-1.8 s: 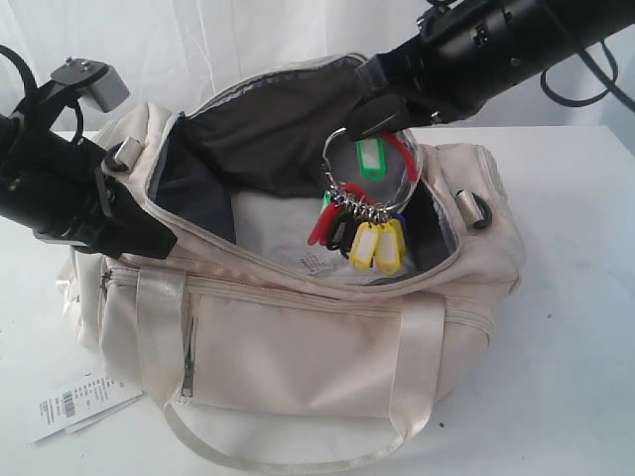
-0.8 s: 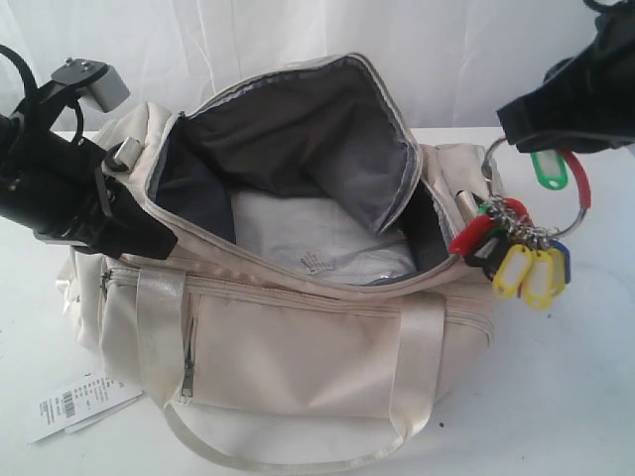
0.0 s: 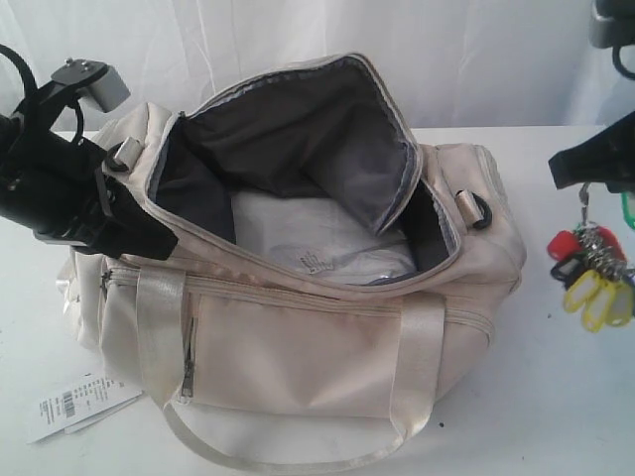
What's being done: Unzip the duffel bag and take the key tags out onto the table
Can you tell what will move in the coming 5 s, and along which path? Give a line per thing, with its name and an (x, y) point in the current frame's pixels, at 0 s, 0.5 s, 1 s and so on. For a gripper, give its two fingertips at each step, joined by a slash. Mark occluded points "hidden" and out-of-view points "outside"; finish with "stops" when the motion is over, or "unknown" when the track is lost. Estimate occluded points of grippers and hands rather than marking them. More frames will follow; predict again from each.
key ring with coloured key tags: (597, 266) (568, 309) (539, 353) (523, 381) (525, 387) stops
robot's left gripper: (172, 183)/(175, 184) (172, 183)/(175, 184) (172, 183)/(175, 184) (173, 182)/(176, 183) (175, 181)/(178, 183) (156, 156)/(159, 158) outside outside outside outside outside
robot's right gripper: (615, 176)/outside (577, 244)/(600, 240) (533, 284)/(554, 282) (517, 284)/(561, 279) (515, 141)/(538, 138) (556, 158)/(556, 158) outside outside stops

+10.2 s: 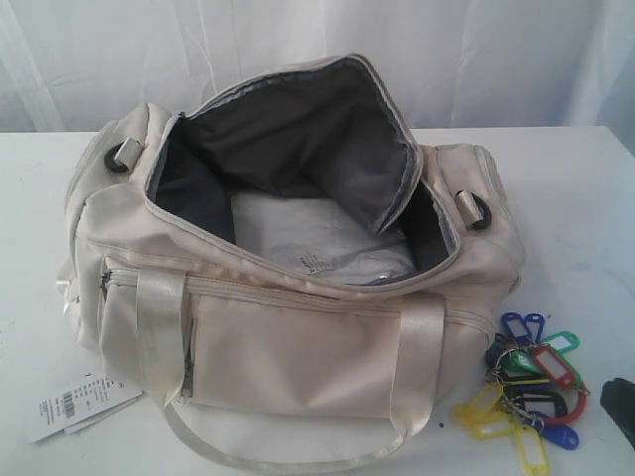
robot's right gripper: (612, 398)/(613, 398) outside outside outside outside outside outside outside outside stops

